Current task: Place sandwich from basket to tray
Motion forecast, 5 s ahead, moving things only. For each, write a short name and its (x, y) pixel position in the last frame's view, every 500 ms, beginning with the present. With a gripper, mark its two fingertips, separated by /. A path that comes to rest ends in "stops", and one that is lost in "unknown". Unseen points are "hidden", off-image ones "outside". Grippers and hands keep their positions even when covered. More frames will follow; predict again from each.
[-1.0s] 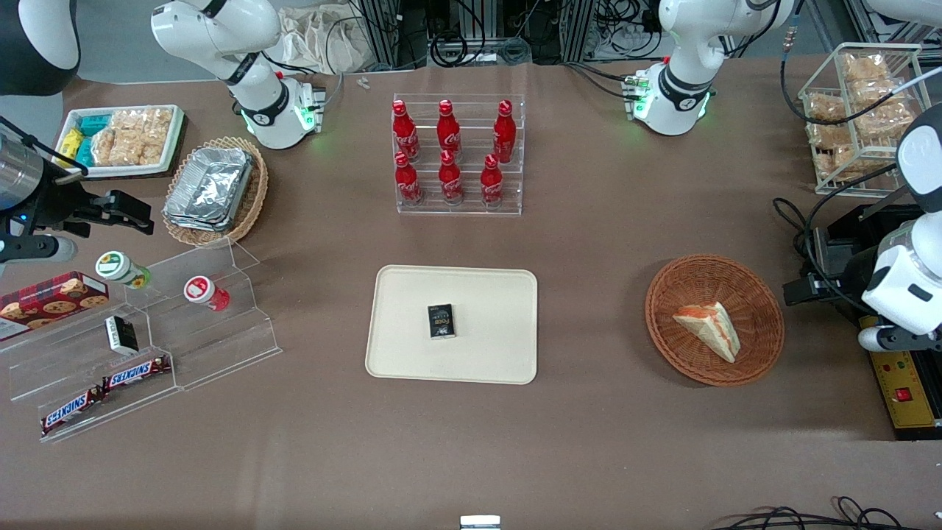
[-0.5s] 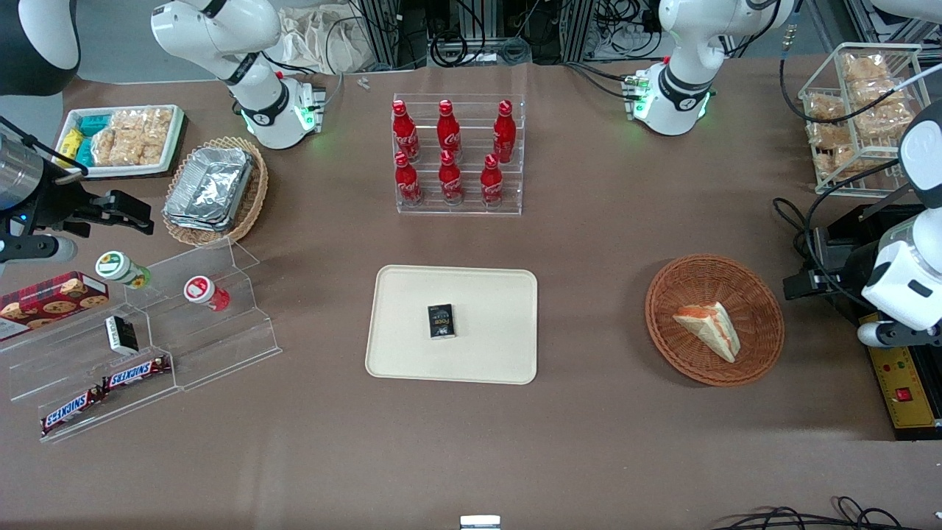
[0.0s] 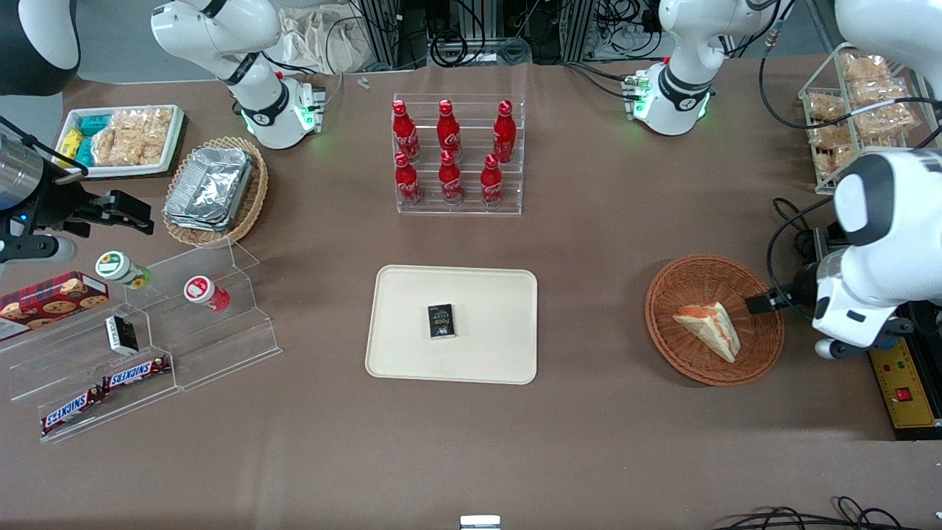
wrapped triangular sandwich: (711, 328) (711, 328) (711, 328) (711, 328) (711, 328) (720, 319) (735, 303) (703, 291) (616, 293) (554, 306) (526, 321)
gripper: (752, 313)/(795, 296) (736, 332)/(764, 302) (727, 334)/(749, 302) (714, 339)/(735, 306) (710, 333)/(722, 315) (730, 305)/(739, 296) (761, 292)/(768, 287) (706, 286)/(713, 283) (611, 272)/(619, 272) (542, 282)/(549, 283) (516, 312)/(523, 312)

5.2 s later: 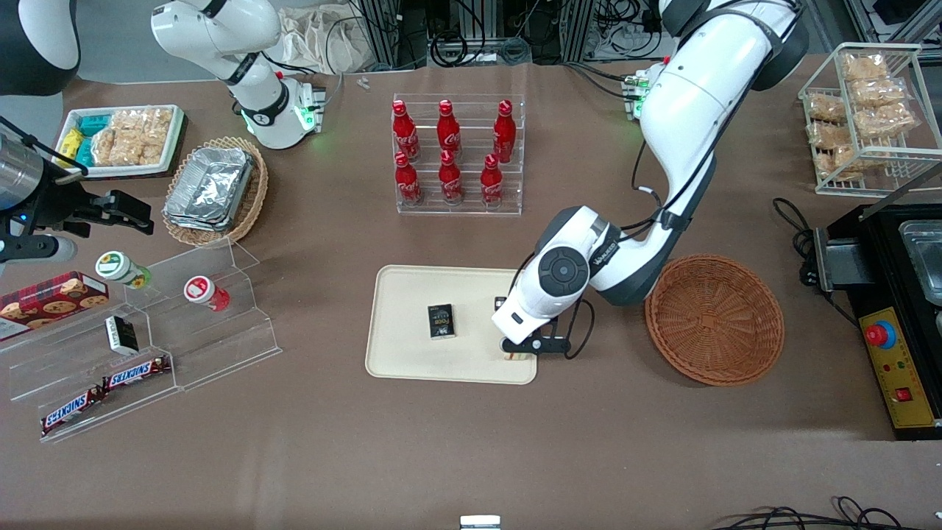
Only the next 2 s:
gripper: (517, 317)/(523, 317) (508, 320)/(532, 319) (564, 311)/(611, 307) (696, 285)/(753, 277) (764, 280)/(822, 276)

